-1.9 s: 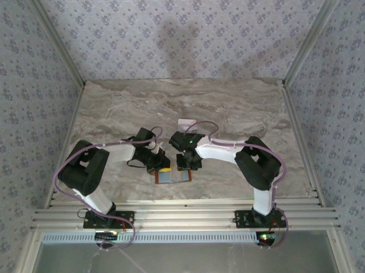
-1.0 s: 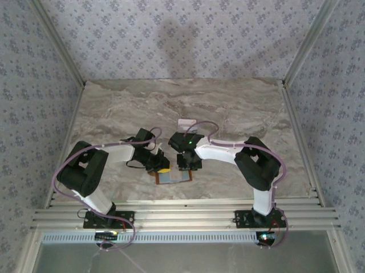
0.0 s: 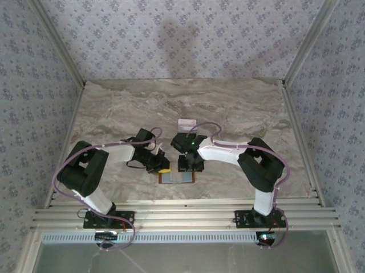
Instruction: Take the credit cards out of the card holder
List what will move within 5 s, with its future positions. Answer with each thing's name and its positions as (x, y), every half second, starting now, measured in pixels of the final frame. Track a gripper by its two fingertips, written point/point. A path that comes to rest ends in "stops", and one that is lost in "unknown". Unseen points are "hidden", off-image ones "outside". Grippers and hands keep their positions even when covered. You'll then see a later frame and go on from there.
pale pink credit card: (176, 171) (176, 171) (176, 171) (176, 171) (177, 171) (180, 171) (183, 171) stops
robot's left gripper: (170, 170)/(171, 169) (170, 170)/(171, 169) (171, 170)/(171, 169) (169, 170)/(170, 170) (169, 170)/(170, 170) (170, 170)/(171, 169) (177, 170)/(178, 170) stops

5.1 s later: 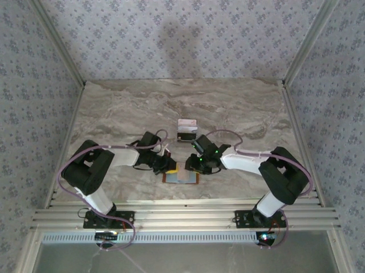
pale pink credit card: (183, 171) (183, 171) (182, 171) (182, 172) (180, 171) (173, 168) (168, 152) (176, 129) (184, 120) (186, 121) (188, 121)
robot's left gripper: (178, 170)/(178, 170) (178, 170)/(178, 170) (178, 170)/(178, 170) (177, 171)/(178, 171) (177, 171)/(177, 170) (168, 168)/(168, 168) (165, 149)/(165, 149) (174, 124)/(174, 124) (183, 114)/(183, 114) (185, 121)/(185, 121) (188, 119)/(188, 120)
robot's right gripper: (188, 168)/(194, 170) (186, 167)/(191, 169) (187, 168)/(192, 170) (185, 169)/(190, 171) (185, 170)/(191, 171) (186, 171)/(192, 171) (198, 155)/(205, 157) (211, 148)/(217, 151) (211, 152)/(218, 154) (212, 155)/(219, 157) (212, 155)/(219, 158)

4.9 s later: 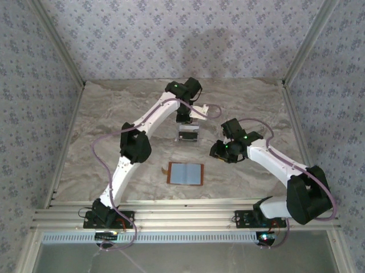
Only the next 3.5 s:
robot's left gripper: (187, 120)/(187, 122) (190, 113)/(190, 119) (189, 115)/(188, 128) (190, 107)/(189, 120) (189, 99)/(191, 112) (169, 90)/(179, 105) (110, 122)/(130, 125) (100, 128)/(119, 126)
robot's right gripper: (212, 155)/(219, 158) (212, 155)/(219, 158) (213, 154)/(219, 157) (213, 154)/(219, 157) (214, 154)/(220, 157) (226, 141)/(245, 147) (240, 135)/(261, 137) (245, 132)/(265, 133)

